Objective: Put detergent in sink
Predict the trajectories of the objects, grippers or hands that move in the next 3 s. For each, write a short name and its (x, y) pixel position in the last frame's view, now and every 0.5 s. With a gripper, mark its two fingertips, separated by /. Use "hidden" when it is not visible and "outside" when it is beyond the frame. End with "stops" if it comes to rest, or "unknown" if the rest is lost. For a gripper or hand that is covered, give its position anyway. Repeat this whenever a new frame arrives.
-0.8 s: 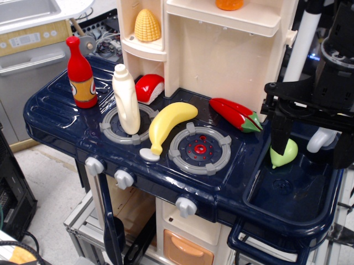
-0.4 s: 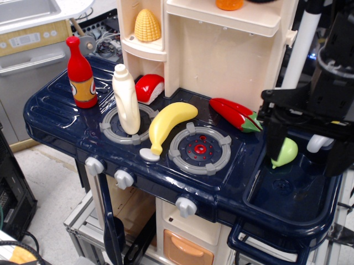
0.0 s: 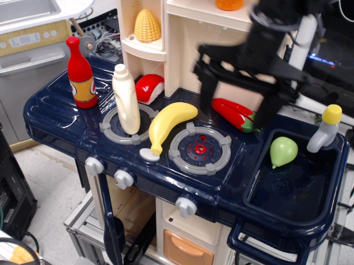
cream detergent bottle: (126, 100) (126, 100) (126, 100) (126, 100) (134, 98) (155, 94) (176, 90)
black gripper: (205, 112)/(259, 128) (152, 78)/(202, 91) (132, 76)/(179, 87) (112, 74)/(157, 82) (110, 74)/(153, 80) (137, 75)/(177, 80) (165, 76)/(201, 80)

